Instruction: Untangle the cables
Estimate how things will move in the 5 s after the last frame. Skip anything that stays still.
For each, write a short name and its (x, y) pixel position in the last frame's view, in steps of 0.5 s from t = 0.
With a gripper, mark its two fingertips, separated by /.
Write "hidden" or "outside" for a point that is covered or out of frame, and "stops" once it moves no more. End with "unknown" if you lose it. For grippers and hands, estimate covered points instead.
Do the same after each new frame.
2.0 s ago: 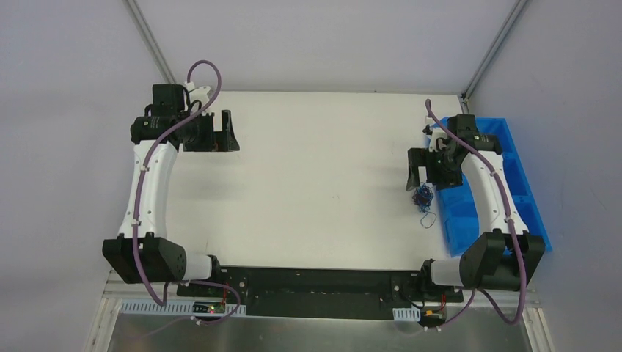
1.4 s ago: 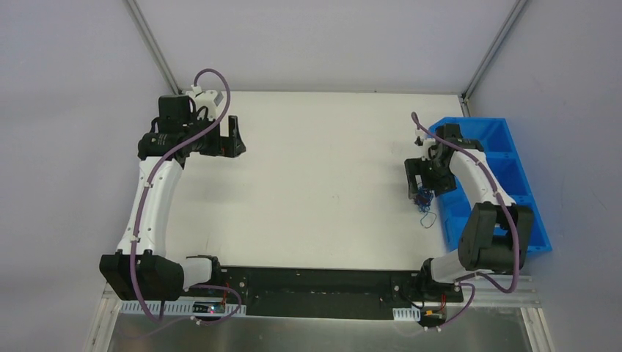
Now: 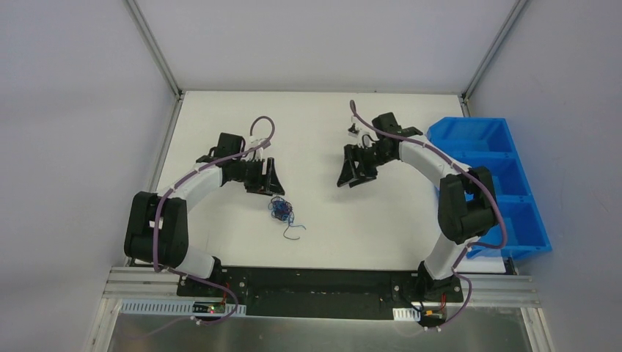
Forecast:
tangled blue cable bundle: (283, 211) (283, 211) (284, 205) (282, 187) (281, 187) (315, 181) (339, 193) (343, 197) stops
short dark cable: (282, 209) (282, 209) (283, 202) (282, 185) (280, 185) (289, 164) (240, 122) (255, 129) (296, 160) (304, 169) (339, 135)
long black cable: (282, 209) (282, 209) (283, 203) (283, 186) (282, 186) (316, 180) (338, 190) (342, 193) stops
thin purple cable: (283, 209) (283, 209) (284, 203) (284, 186) (283, 186) (318, 180) (342, 193) (346, 196) stops
robot's left gripper: (273, 192)/(284, 192) (268, 201)/(279, 200) (281, 190)/(281, 190) (276, 179)/(276, 178) (272, 181)/(272, 180) (258, 144)/(258, 144) (227, 94)/(228, 94) (245, 110)/(246, 110) (292, 144)/(292, 144) (301, 142)/(302, 142) (276, 121)/(293, 121)
robot's right gripper: (338, 185)/(349, 185) (303, 198)/(314, 199) (301, 198)/(315, 200) (301, 181)/(318, 182) (278, 185)/(293, 183) (320, 179)/(320, 179) (355, 194)/(355, 194) (341, 176)/(357, 172) (299, 158)/(313, 143) (304, 158)/(305, 158) (356, 130)/(356, 130)

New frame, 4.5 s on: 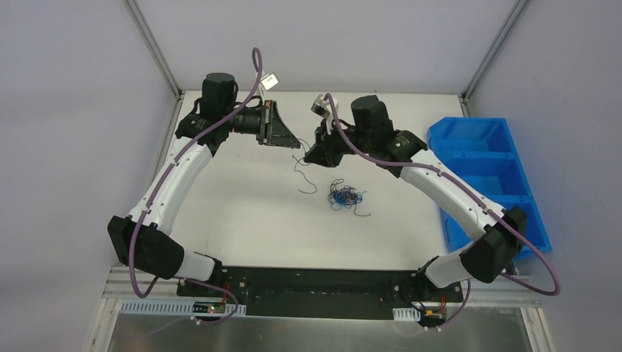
tangled blue cable bundle: (345, 197) (345, 197) (345, 197) (345, 197) (345, 197) (343, 198) (344, 197) (371, 203) (375, 206) (370, 204) (365, 203)
short dark cable: (304, 169) (339, 134) (459, 108) (456, 143) stops
long black cable: (343, 193) (343, 193) (343, 193) (343, 193) (343, 193) (343, 193) (337, 191) (304, 181) (277, 170) (296, 176) (312, 192)
thin purple cable: (348, 196) (348, 196) (348, 196) (348, 196) (348, 196) (348, 196) (348, 196) (374, 202) (378, 206) (374, 203) (369, 203)
robot's left gripper: (301, 142)/(302, 142) (277, 121)/(294, 122) (259, 112)/(282, 112) (263, 136)/(284, 138) (312, 185)/(319, 186) (329, 192)/(337, 192) (319, 192)/(319, 192) (245, 162)/(245, 162) (180, 140)/(180, 139) (225, 136)/(225, 136) (285, 170)/(293, 184)
robot's right gripper: (304, 158)/(305, 157) (354, 131)/(354, 131) (462, 109)/(462, 109) (462, 118)/(482, 123) (366, 185)/(379, 186) (346, 196)/(357, 197) (358, 197)/(358, 197) (381, 202)/(381, 202) (386, 206)/(386, 206) (377, 197)/(383, 198) (377, 204)/(377, 204)

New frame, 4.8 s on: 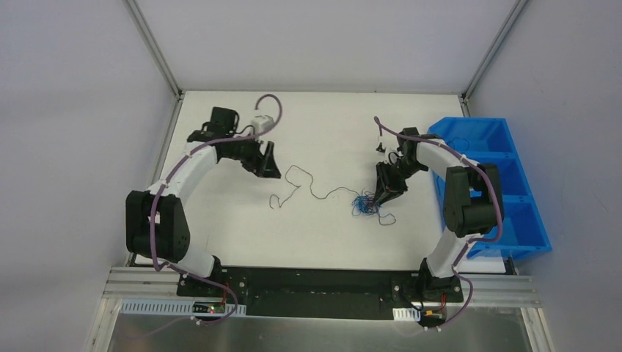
long black cable: (308, 190) (321, 197) (322, 196) (310, 188) (282, 177) (269, 179) (281, 188) (286, 193) (278, 193) stops
robot's left gripper: (269, 166)/(281, 174) (329, 179)/(328, 197) (345, 190)/(345, 191) (304, 159)/(304, 160) (275, 160)/(275, 161) (252, 156)/(253, 156) (283, 148)/(283, 149) (252, 175)/(261, 178) (229, 176)/(244, 175) stops
robot's right gripper: (375, 202)/(379, 202) (375, 200)/(375, 200) (375, 201)/(375, 201) (380, 201)/(383, 201) (387, 205)/(389, 204) (392, 210)/(396, 210) (365, 170)/(385, 166) (328, 191)/(343, 177) (292, 215)/(303, 196) (276, 201)/(288, 182) (274, 196)/(287, 176)

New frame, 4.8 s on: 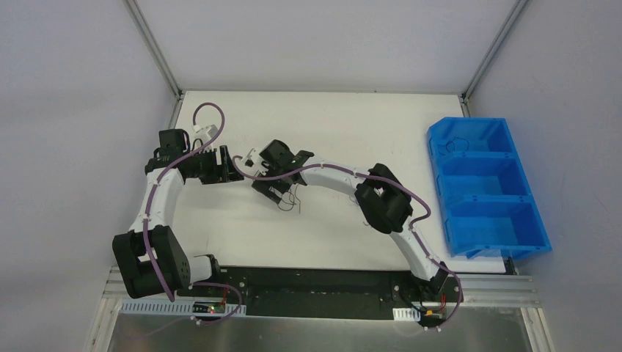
long black cable: (281, 193) (282, 190) (282, 188) (292, 181) (339, 164) (423, 157) (466, 161) (473, 152) (471, 155) (469, 171) (467, 181)
robot's left gripper: (228, 178)/(243, 176) (229, 179)/(243, 178) (229, 179)/(243, 178) (230, 178)/(243, 177) (240, 163)/(253, 164) (255, 154)/(267, 157) (257, 155)/(269, 158) (266, 151)/(278, 155) stops
robot's right gripper: (273, 198)/(285, 178) (279, 193)/(290, 171) (280, 188)/(288, 173) (291, 188)/(291, 188) (335, 140)/(335, 140) (439, 145)/(439, 145) (484, 145)/(484, 145) (492, 131)/(492, 131) (476, 151)/(476, 151) (479, 171)/(479, 171) (483, 178)/(483, 178)

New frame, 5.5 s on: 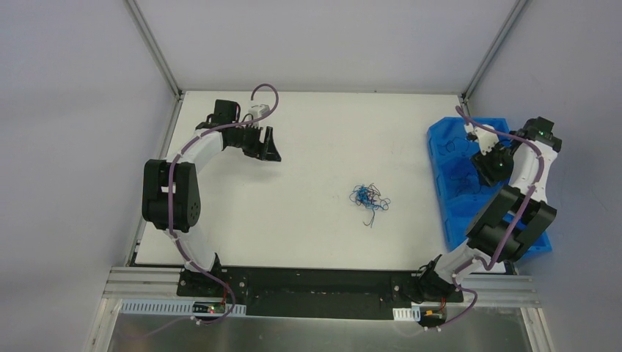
tangled blue cable bundle: (368, 198) (368, 198) (368, 198) (368, 198) (367, 197) (365, 195) (362, 194) (360, 193) (347, 188) (330, 181) (306, 183)
thin purple cable: (371, 197) (371, 197) (371, 197) (371, 197) (370, 196) (369, 194) (368, 192) (366, 190) (370, 175) (390, 147) (422, 127)
robot's left gripper: (269, 154)/(281, 158) (302, 156)/(311, 161) (355, 173)/(361, 174) (356, 184)/(362, 184) (357, 190)/(360, 190) (356, 190)/(358, 190) (357, 190)/(358, 190) (356, 189)/(357, 189) (324, 189)/(325, 189) (294, 197)/(294, 197) (267, 195)/(268, 195)
robot's right gripper: (481, 183)/(491, 175) (444, 166)/(462, 156) (385, 188)/(399, 191) (371, 191)/(383, 193) (367, 191)/(376, 192) (361, 188)/(370, 184) (362, 182)/(368, 178) (365, 179)/(365, 179) (400, 149)/(400, 149) (448, 104)/(448, 104) (493, 77)/(493, 77)

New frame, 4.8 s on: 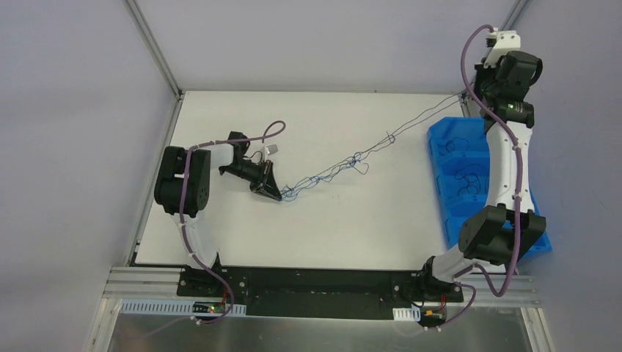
tangled blue cable bundle: (320, 178) (285, 192) (253, 209) (258, 206) (262, 205) (264, 204) (271, 205) (278, 206) (310, 199) (316, 197) (321, 195)
thin purple cable: (400, 133) (457, 118) (504, 100) (491, 93) (496, 76) (505, 85) (492, 108) (478, 130) (466, 138) (463, 139) (461, 140)
robot's left gripper: (280, 197)/(281, 197) (250, 194)/(250, 194) (234, 202)/(235, 201) (247, 194)/(248, 194) (253, 191)/(253, 191) (256, 190)/(257, 190) (263, 191)/(263, 191) (273, 192)/(274, 192) (308, 183)/(309, 183) (316, 184)/(317, 184) (315, 185)/(316, 184)
robot's right gripper: (481, 82)/(481, 82) (515, 67)/(515, 67) (546, 57)/(546, 57) (527, 56)/(527, 56) (544, 29)/(544, 29) (540, 47)/(540, 47) (534, 49)/(534, 49) (498, 108)/(498, 108) (480, 120)/(494, 122) (407, 133)/(423, 135) (339, 195)/(351, 194)

